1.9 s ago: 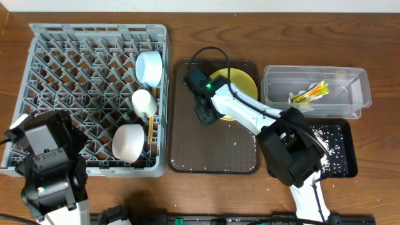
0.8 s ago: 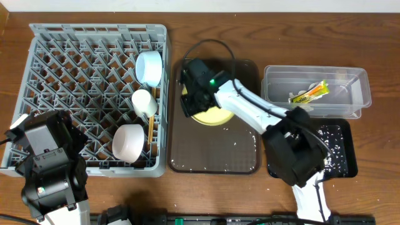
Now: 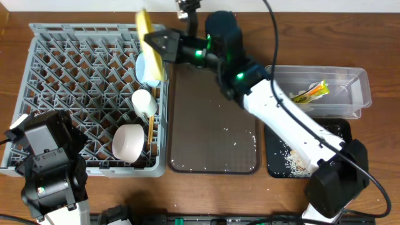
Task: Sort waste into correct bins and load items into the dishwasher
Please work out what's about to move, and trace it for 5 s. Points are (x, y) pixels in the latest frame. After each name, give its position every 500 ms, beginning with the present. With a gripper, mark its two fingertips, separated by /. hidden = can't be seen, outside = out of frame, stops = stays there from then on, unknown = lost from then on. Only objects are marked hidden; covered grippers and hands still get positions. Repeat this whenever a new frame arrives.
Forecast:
yellow plate: (150, 45) (100, 44) (110, 57) (118, 65) (121, 66) (116, 65) stops
right gripper: (143, 39)/(146, 37) (97, 43)/(101, 40) (106, 52)/(109, 50) (113, 57)/(116, 55) (121, 54)/(124, 50) (141, 49)/(142, 40) (227, 60)/(228, 47) (304, 94)/(306, 78) (303, 125)/(307, 113) (273, 147)/(281, 143) (265, 151)/(274, 150)

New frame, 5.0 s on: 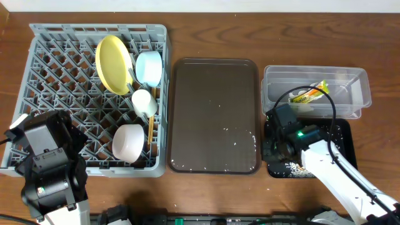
right gripper: (265, 151)/(274, 150) (266, 150)/(273, 149) (265, 146)/(271, 145) (264, 146)/(271, 145) (257, 134)/(264, 133) (252, 125)/(259, 124) (263, 88)/(287, 95) (304, 102)/(346, 103) (306, 117)/(347, 116) (298, 125)/(335, 124) (296, 127)/(334, 126)

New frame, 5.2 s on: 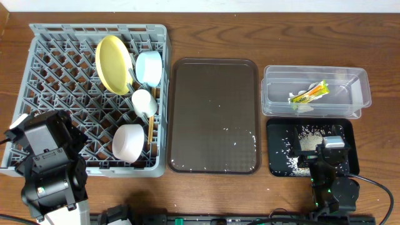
left gripper: (23, 166)/(81, 139) (33, 165)/(85, 141) (44, 165)/(88, 143) (55, 164)/(91, 146) (74, 128)/(101, 114) (88, 124)/(112, 114) (96, 130)/(127, 121) (99, 131)/(135, 124) stops

